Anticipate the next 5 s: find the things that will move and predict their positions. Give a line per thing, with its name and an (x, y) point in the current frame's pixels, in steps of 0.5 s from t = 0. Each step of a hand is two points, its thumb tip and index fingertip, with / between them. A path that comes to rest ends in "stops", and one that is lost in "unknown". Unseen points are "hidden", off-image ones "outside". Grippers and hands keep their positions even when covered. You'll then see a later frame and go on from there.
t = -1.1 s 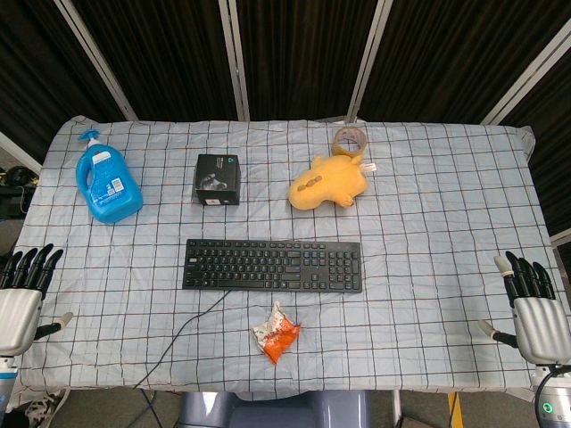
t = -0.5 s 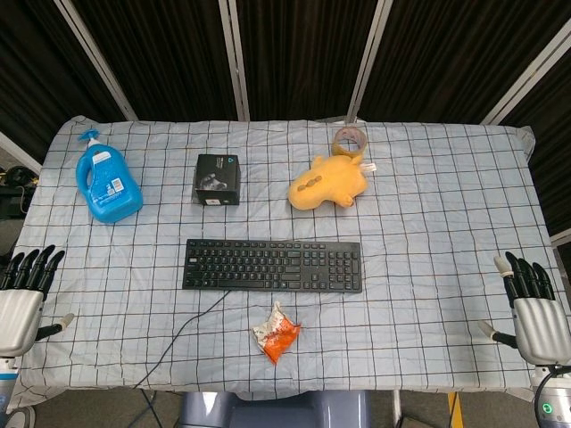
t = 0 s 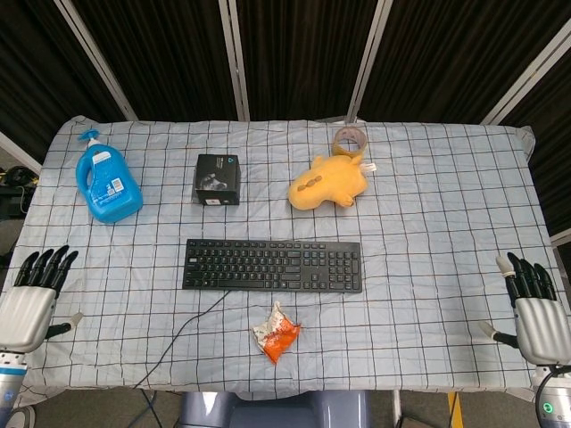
left hand: (81, 314)/(77, 252) (130, 291)/(143, 247) (173, 288)/(194, 260) (206, 293)/(228, 270) (217, 292)/(235, 274) (219, 291)/(234, 275) (223, 290)/(238, 274) (226, 292)/(241, 274) (228, 292)/(243, 274) (221, 286)/(238, 263) (203, 275)/(223, 239)

